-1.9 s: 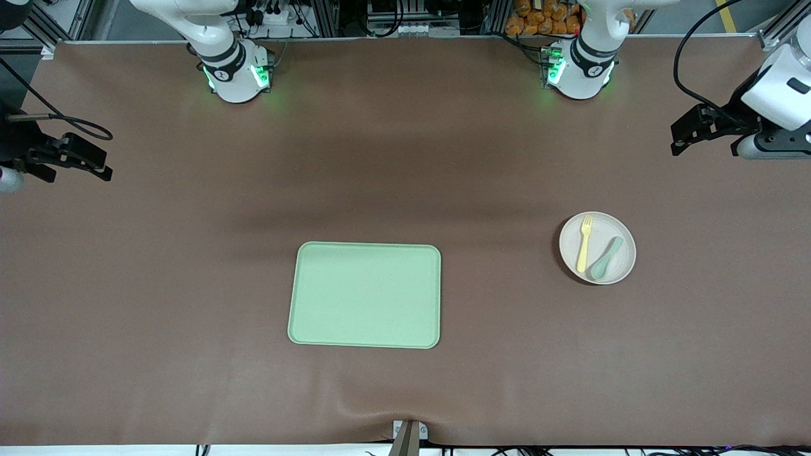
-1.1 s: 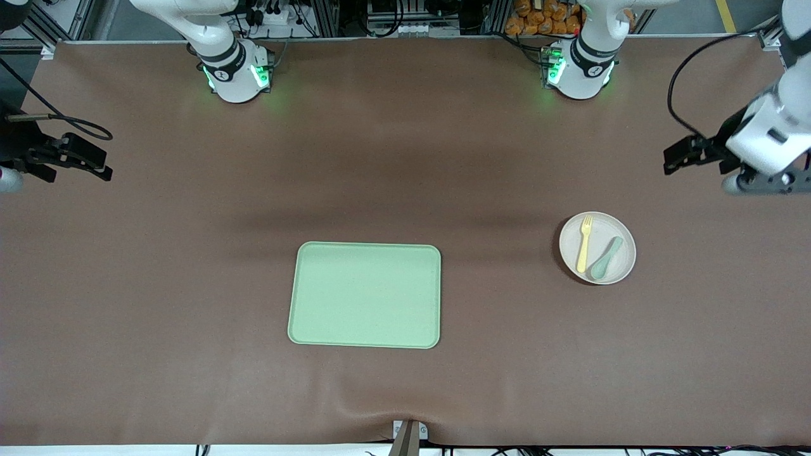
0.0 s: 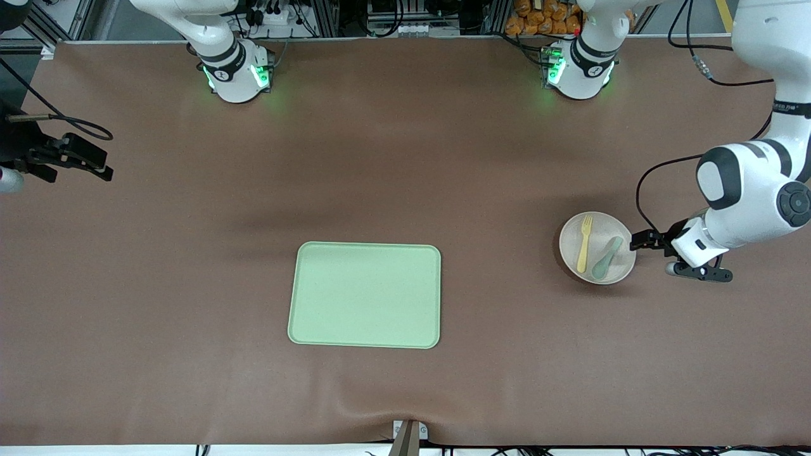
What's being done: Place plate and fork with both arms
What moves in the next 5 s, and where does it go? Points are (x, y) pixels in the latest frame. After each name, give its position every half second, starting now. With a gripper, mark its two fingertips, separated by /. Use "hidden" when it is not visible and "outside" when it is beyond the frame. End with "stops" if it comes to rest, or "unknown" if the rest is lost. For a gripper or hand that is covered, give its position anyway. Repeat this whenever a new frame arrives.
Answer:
round beige plate: (597, 248) (597, 248) (597, 248) (596, 250) (595, 252) (584, 256) (543, 271) (461, 276) (410, 293) (393, 300) (390, 301)
yellow fork: (584, 243) (584, 243) (584, 243) (583, 246) (583, 248) (571, 254) (531, 267) (451, 274) (401, 293) (384, 300) (381, 301)
pale green spoon: (607, 258) (607, 258) (607, 258) (607, 260) (607, 261) (595, 267) (555, 282) (475, 284) (425, 299) (407, 305) (404, 305)
robot's left gripper: (632, 248)/(664, 253) (627, 254)/(646, 255) (627, 254)/(636, 255) (628, 254)/(633, 255) (629, 255)/(630, 255) (619, 261)/(620, 261) (579, 275)/(581, 275) (494, 271)/(496, 270) (445, 285)/(446, 285) (424, 289)/(425, 288) (419, 290)/(427, 288)

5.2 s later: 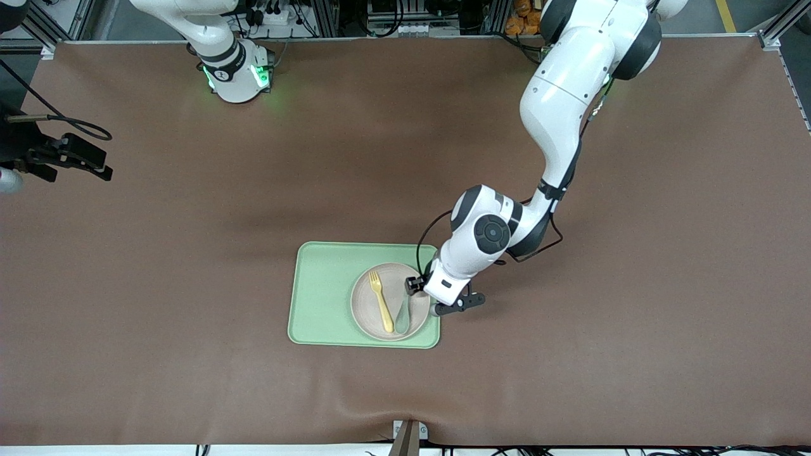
robot's left gripper: (410, 291)/(427, 287) (411, 286)/(446, 279) (499, 256)/(539, 245) (586, 203)/(632, 193) (650, 160)/(702, 159) (674, 153)/(727, 154) stops
robot's right gripper: (57, 177)/(109, 176) (62, 178)/(113, 176) (125, 195)/(173, 189) (218, 252)/(263, 246) (289, 285)/(328, 279) (335, 305)/(367, 297) (361, 300)/(381, 295) (365, 302)/(382, 298) (367, 302)/(382, 298) (369, 302)/(380, 299) (373, 301)/(376, 301)

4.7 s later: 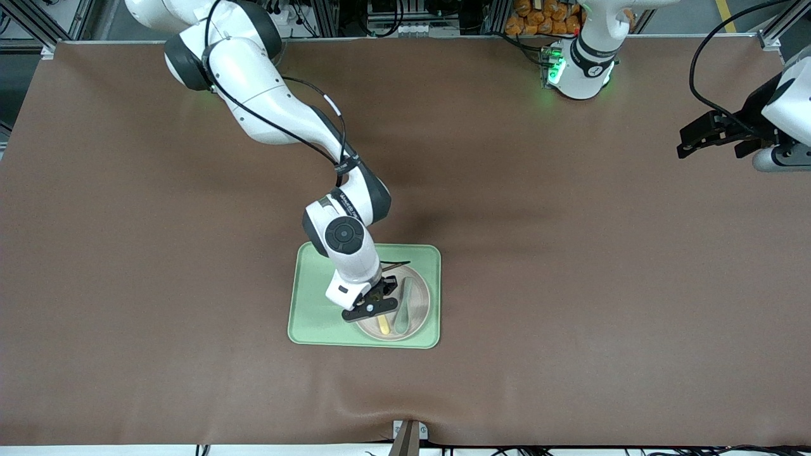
yellow fork: (379, 304) (366, 310) (353, 315) (337, 317) (323, 308) (329, 302) stops
robot's left gripper: (681, 154)/(734, 153) (680, 154)/(733, 153) (680, 154)/(732, 153) (677, 154)/(729, 154) (676, 154)/(729, 154) (676, 154)/(728, 154) (675, 154)/(727, 154) (675, 154)/(727, 154) (675, 154)/(727, 154) (681, 147)/(735, 146) (693, 142)/(750, 140)
robot's right gripper: (370, 301)/(378, 299) (373, 301)/(376, 300) (351, 309)/(354, 309) (335, 310)/(338, 310) (321, 301)/(324, 301) (328, 296)/(331, 296) (325, 294)/(335, 294) (304, 296)/(334, 294) (244, 297)/(280, 294) (178, 281)/(218, 281) (166, 272)/(207, 272)

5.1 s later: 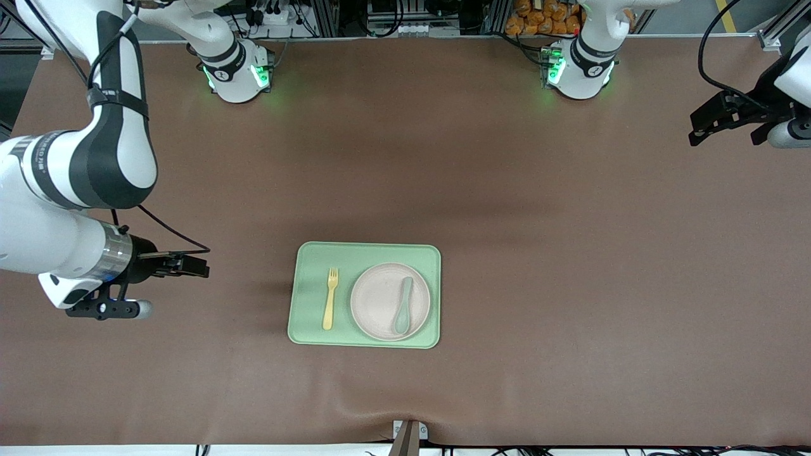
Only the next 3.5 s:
robot's right gripper: (164, 272)/(205, 272) (115, 265)/(156, 266) (77, 248)/(120, 248) (51, 207)/(102, 207) (58, 179)/(109, 179) (37, 175)/(91, 176) (31, 166)/(85, 167) (31, 169)/(86, 170)

